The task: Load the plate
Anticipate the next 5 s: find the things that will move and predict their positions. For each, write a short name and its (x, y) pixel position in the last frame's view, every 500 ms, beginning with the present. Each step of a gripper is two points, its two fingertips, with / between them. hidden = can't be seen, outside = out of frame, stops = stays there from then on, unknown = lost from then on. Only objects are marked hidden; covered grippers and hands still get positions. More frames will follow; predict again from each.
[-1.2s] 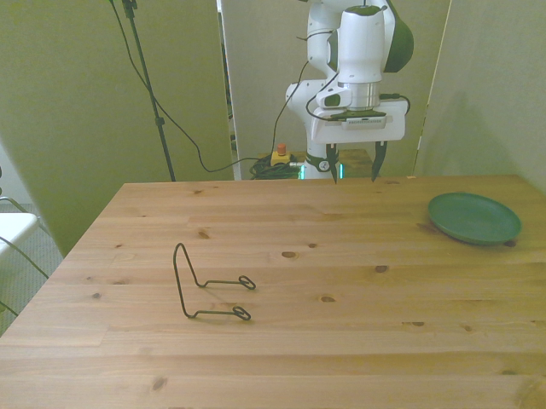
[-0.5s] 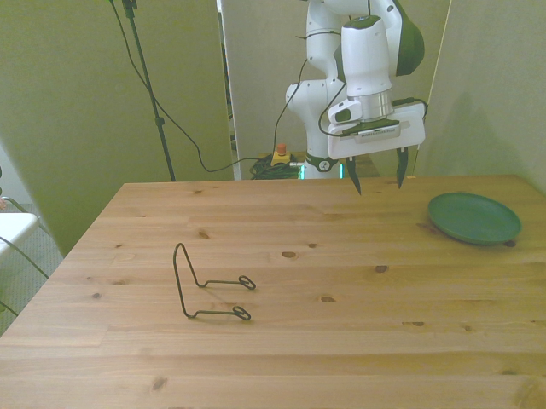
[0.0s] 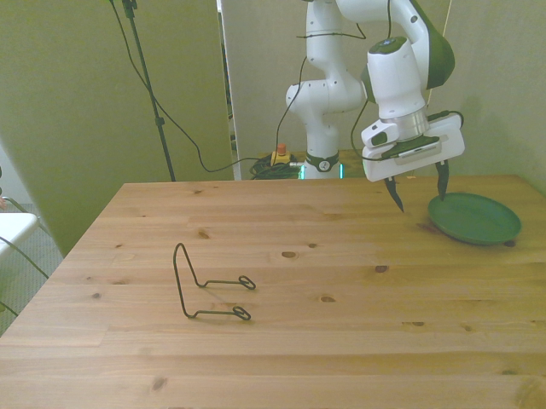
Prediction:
green plate: (474, 219) (474, 219) (474, 219) (474, 219) (474, 219) (472, 219) (450, 214) (405, 202) (354, 192) (299, 192) (238, 206)
robot gripper: (404, 212)/(442, 201) (413, 221)/(451, 211) (420, 225)/(453, 216) (426, 227)/(453, 219) (430, 228)/(448, 223) (428, 228)/(435, 225) (409, 213)/(413, 211) (370, 182)/(374, 180) (324, 159)/(328, 157) (272, 150)/(276, 148) (210, 160)/(215, 158)

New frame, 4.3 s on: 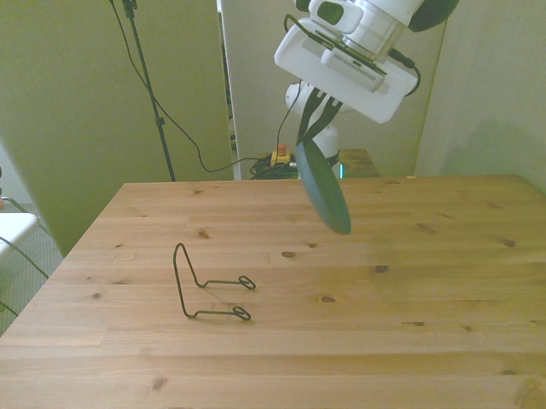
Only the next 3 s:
green plate: (323, 187) (262, 201) (201, 215) (194, 239) (202, 253) (204, 259) (203, 264)
robot gripper: (297, 146)/(301, 143) (235, 156)/(239, 154) (173, 167)/(178, 165) (165, 193)/(170, 191) (174, 210)/(179, 209) (175, 212)/(186, 216) (174, 210)/(192, 221)

